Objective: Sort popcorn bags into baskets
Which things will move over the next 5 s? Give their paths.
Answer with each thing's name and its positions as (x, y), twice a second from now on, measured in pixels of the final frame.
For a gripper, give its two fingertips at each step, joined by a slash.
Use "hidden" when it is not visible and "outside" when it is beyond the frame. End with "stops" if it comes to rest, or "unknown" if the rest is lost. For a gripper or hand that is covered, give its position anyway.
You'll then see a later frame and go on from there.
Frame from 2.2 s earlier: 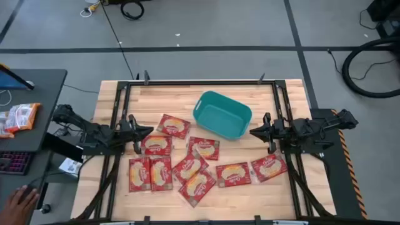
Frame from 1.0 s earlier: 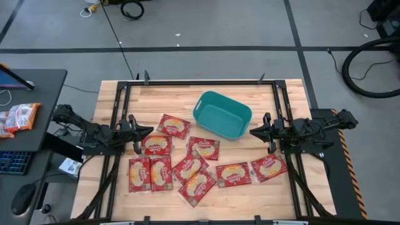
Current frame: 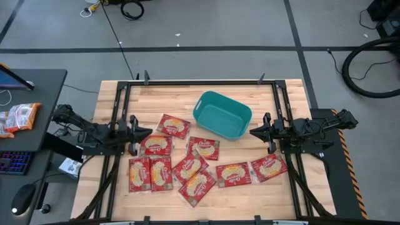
red popcorn bag: (173, 126) (173, 126) (173, 126) (173, 126) (173, 126) (173, 126) (173, 126) (173, 126) (172, 127) (170, 128) (182, 133)
robot's left gripper: (153, 131)/(153, 132) (153, 141)/(153, 142) (161, 140)/(161, 141) (164, 139)/(165, 144) (168, 133)/(169, 139) (170, 130)/(171, 138) (174, 129)/(174, 136) (176, 129)/(176, 136) (177, 132)/(177, 137) (175, 135)/(175, 136) (184, 141)/(184, 142)
robot's right gripper: (250, 132)/(249, 131) (251, 130)/(251, 128) (257, 134)/(256, 132) (247, 129)/(247, 128) (229, 136)/(228, 135) (226, 143)/(225, 142) stops

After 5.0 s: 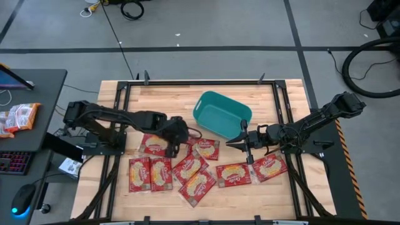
red popcorn bag: (182, 133) (206, 126) (221, 122) (219, 121) stops
robot's left gripper: (184, 141)/(184, 142) (207, 135)/(207, 135) (221, 122)/(221, 122) (220, 119)/(220, 119) (219, 119)/(218, 123) (202, 142)/(200, 147) (172, 151)/(172, 156) (161, 152)/(160, 159) (155, 151)/(154, 158) (154, 149)/(154, 156) (154, 147)/(153, 154)
robot's right gripper: (226, 145)/(226, 143) (226, 145)/(226, 143) (226, 145)/(226, 143) (234, 142)/(234, 140) stops

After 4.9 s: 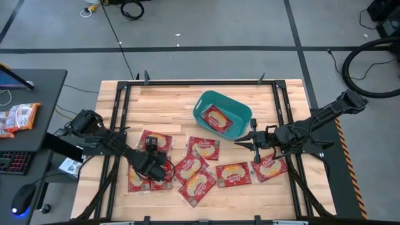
red popcorn bag: (155, 142) (155, 141) (162, 141) (185, 140) (206, 129) (215, 120) (219, 118) stops
robot's left gripper: (155, 147)/(154, 154) (153, 144)/(153, 150) (156, 148)/(156, 149) (180, 146)/(180, 146) (201, 132)/(201, 132) (209, 122)/(209, 123) (215, 118)/(215, 119) (216, 120)/(214, 125) (208, 147)/(207, 153) (194, 155)/(193, 161) (182, 157)/(182, 162)

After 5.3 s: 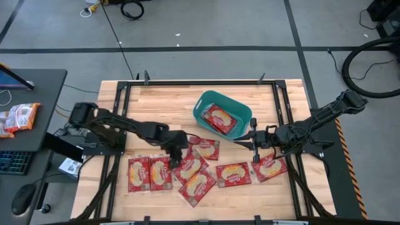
red popcorn bag: (189, 167) (189, 167) (189, 167) (189, 167) (190, 167) (191, 164) (197, 149) (205, 134) (212, 119) (216, 116) (219, 115)
robot's left gripper: (182, 155)/(183, 161) (183, 157)/(185, 163) (183, 158)/(186, 165) (184, 160)/(187, 166) (186, 163)/(187, 168) (188, 161)/(188, 162) (193, 144)/(193, 145) (196, 128)/(196, 129) (208, 114)/(208, 115) (217, 112)/(217, 113) (219, 114)/(219, 114)

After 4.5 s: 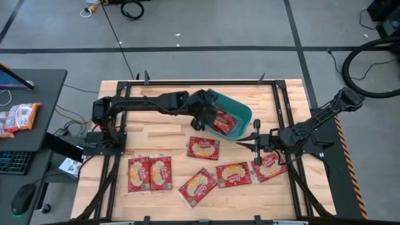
robot's left gripper: (217, 112)/(217, 113) (219, 114)/(219, 114) (219, 113)/(217, 115) (226, 103)/(223, 109) (214, 140)/(211, 147) (196, 168)/(194, 175) (191, 173)/(191, 179) (191, 176)/(193, 182) (191, 180)/(193, 186) (193, 181)/(194, 185) (194, 181)/(194, 181)

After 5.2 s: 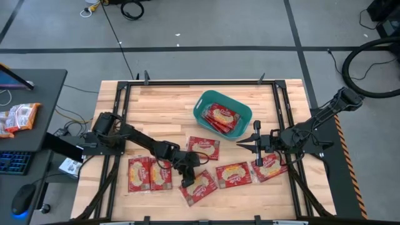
red popcorn bag: (198, 188) (204, 167) (211, 140) (214, 121) (214, 119) (216, 118) (221, 118) (223, 115) stops
robot's left gripper: (195, 180)/(195, 180) (200, 161)/(200, 161) (205, 134)/(205, 134) (214, 110)/(214, 110) (216, 108)/(216, 108) (211, 111)/(211, 111) (217, 110)/(217, 110) (220, 112)/(220, 113) (224, 103)/(221, 109) (213, 130)/(210, 136) (181, 162)/(180, 168)

